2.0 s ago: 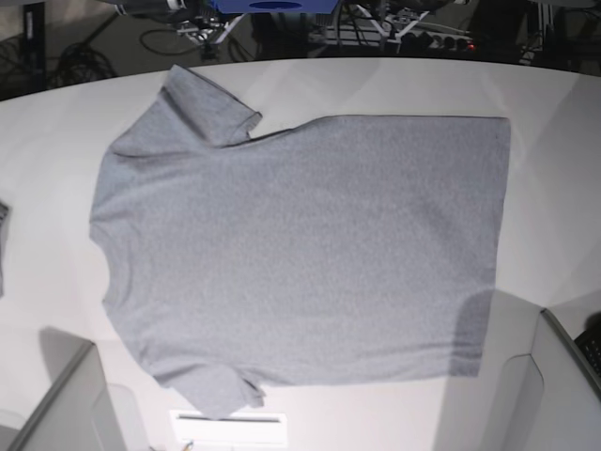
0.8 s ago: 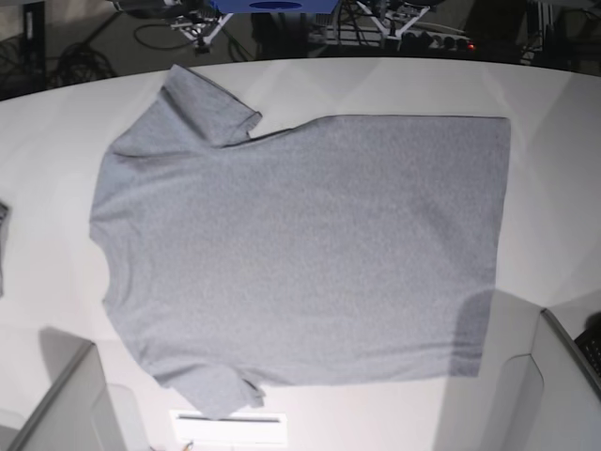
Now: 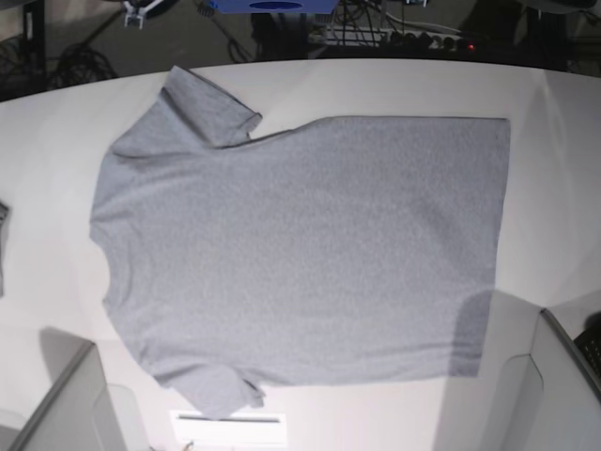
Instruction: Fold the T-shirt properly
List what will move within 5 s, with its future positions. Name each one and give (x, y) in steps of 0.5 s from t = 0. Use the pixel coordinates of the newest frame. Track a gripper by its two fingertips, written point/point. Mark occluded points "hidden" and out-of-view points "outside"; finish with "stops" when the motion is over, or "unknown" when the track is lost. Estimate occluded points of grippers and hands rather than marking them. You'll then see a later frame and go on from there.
robot's left gripper: outside (459, 13)/(459, 13) (468, 44)/(468, 44) (516, 71)/(490, 73) (546, 91)/(513, 101) (543, 100)/(512, 115) (545, 112)/(519, 130) (517, 117)/(494, 135) (500, 135)/(488, 145) (498, 132)/(497, 132) (507, 143)/(506, 143)
robot's right gripper: outside (113, 25)/(113, 25) (89, 83)/(89, 83) (160, 123)/(147, 111) (137, 126)/(124, 113) (165, 114)/(153, 102) (171, 119)/(160, 108) (170, 115)/(170, 115) (170, 115)/(170, 115) (156, 117)/(156, 117) (158, 125)/(157, 124)

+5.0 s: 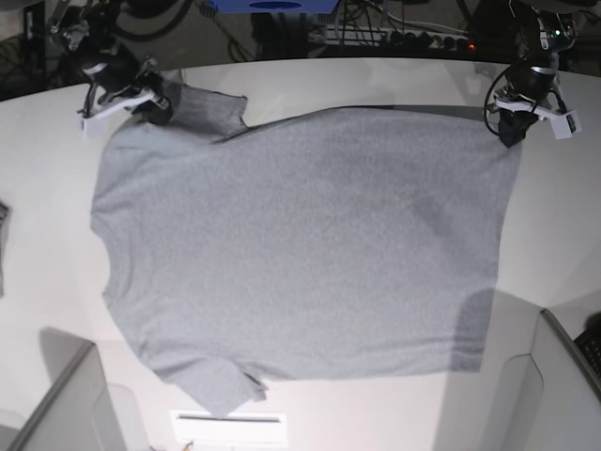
grey T-shirt: (299, 244) (298, 253) (296, 272) (295, 283) (294, 284) (293, 288) stops
robot's left gripper: (507, 143)/(506, 143) (508, 176)/(507, 177) (510, 220)/(508, 220) (505, 230)/(504, 231) (492, 244)/(491, 245) (497, 251)/(496, 252) (497, 252)/(496, 253) (515, 246)/(492, 267) (548, 175)/(531, 196) (519, 197)/(504, 218) (512, 201)/(499, 222)
robot's right gripper: (158, 125)/(157, 124) (159, 177)/(159, 177) (160, 222)/(159, 222) (181, 257)/(181, 256) (176, 267)/(175, 267) (168, 274)/(167, 274) (159, 278)/(159, 277) (153, 284)/(143, 271) (110, 210)/(103, 194) (116, 187)/(111, 171) (119, 181)/(114, 165)

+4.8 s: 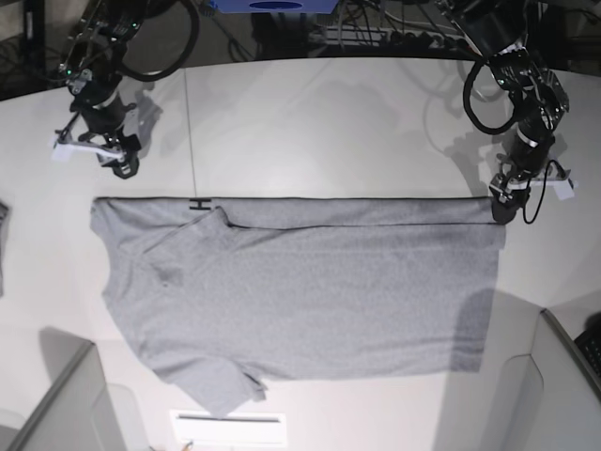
grey T-shirt: (295, 291) (295, 291) (295, 291) (295, 291) (293, 293) (293, 311) (294, 281) (294, 237) (297, 197) (299, 181) (298, 179)
robot's left gripper: (514, 199)/(500, 219) (503, 203)/(500, 208) (501, 202)/(500, 203) (489, 205)/(489, 206) (502, 233)/(501, 234) (515, 296)/(514, 297) (508, 197)/(507, 198) (509, 151)/(508, 152) (513, 109)/(512, 110) (537, 101)/(536, 102) (537, 101)/(536, 102)
robot's right gripper: (119, 178)/(114, 161) (120, 183)/(115, 167) (112, 203)/(111, 186) (110, 211)/(110, 209) (107, 239)/(107, 238) (93, 306)/(93, 305) (100, 213)/(100, 212) (97, 153)/(97, 152) (91, 126)/(91, 125) (103, 103)/(103, 102) (103, 99)/(103, 98)

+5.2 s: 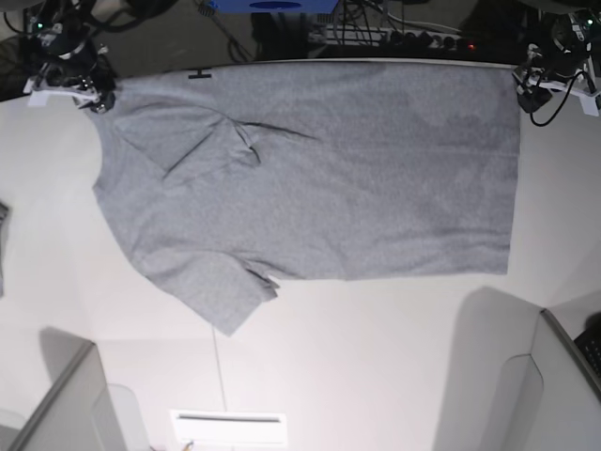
robot's left gripper: (550, 92)/(527, 108) (597, 141)/(568, 166) (527, 176)/(527, 176) (530, 175)/(530, 175) (530, 175)/(530, 175) (529, 171)/(529, 171) (527, 169)/(527, 169) (527, 169)/(526, 169) (527, 169)/(527, 169) (529, 182)/(529, 182) (553, 216)/(527, 239)
robot's right gripper: (98, 111)/(92, 92) (89, 191)/(78, 174) (136, 308)/(117, 301) (190, 299)/(166, 299) (176, 317)/(152, 320) (193, 298)/(169, 302) (169, 321)/(145, 323) (169, 304)/(145, 305) (185, 301)/(161, 302) (173, 301)/(172, 301) (169, 303)/(169, 303)

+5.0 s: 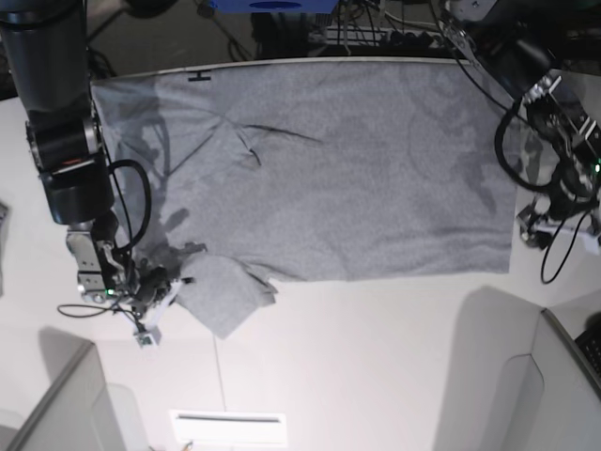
grey T-shirt: (299, 179) (299, 179) (299, 179) (299, 181) (299, 183) (300, 178) (300, 171) (300, 165) (302, 157) (306, 155) (306, 147)
robot's left gripper: (553, 216)/(527, 239) (536, 260)/(501, 285) (515, 270)/(486, 288) (501, 270)/(499, 271) (506, 274)/(504, 274) (513, 266)/(512, 266) (501, 259)/(500, 259) (524, 249)/(522, 249) (522, 236)/(521, 236) (552, 240)/(550, 240) (540, 223)/(539, 223)
robot's right gripper: (169, 303)/(169, 303) (174, 306)/(173, 306) (169, 312)/(169, 312) (166, 308)/(165, 308) (166, 297)/(165, 297) (160, 289)/(159, 289) (150, 289)/(150, 289) (131, 273)/(130, 273) (119, 248)/(118, 248) (135, 241)/(134, 241) (139, 239)/(138, 240)

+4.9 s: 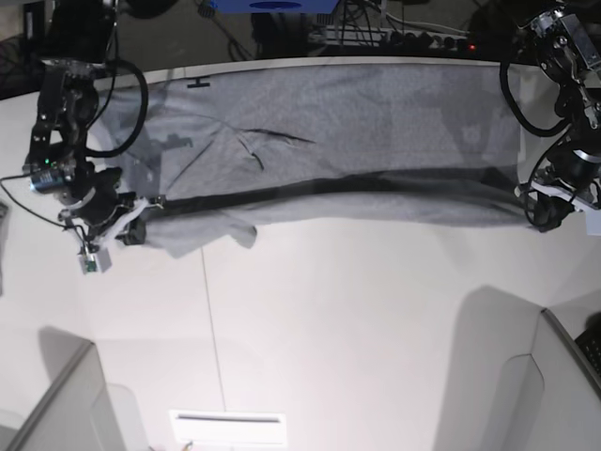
grey T-shirt: (306, 148) (306, 142) (305, 135) (304, 134) (304, 132) (303, 132) (303, 132) (303, 143) (301, 185) (295, 189) (295, 189)
robot's left gripper: (542, 229)/(540, 229) (532, 210)/(531, 210) (533, 201)/(532, 201) (528, 181)/(527, 181) (527, 172)/(525, 172) (538, 164)/(513, 167) (516, 170)/(516, 170) (491, 145)/(491, 145) (479, 211)/(479, 211) (522, 234)/(522, 234) (539, 176)/(510, 185)
robot's right gripper: (137, 247)/(136, 247) (122, 212)/(121, 212) (113, 187)/(112, 187) (131, 155)/(131, 155) (126, 147)/(125, 147) (132, 144)/(112, 142) (127, 167)/(127, 167) (119, 180)/(119, 180) (113, 223)/(113, 223) (106, 255)/(106, 255) (122, 225)/(122, 225)

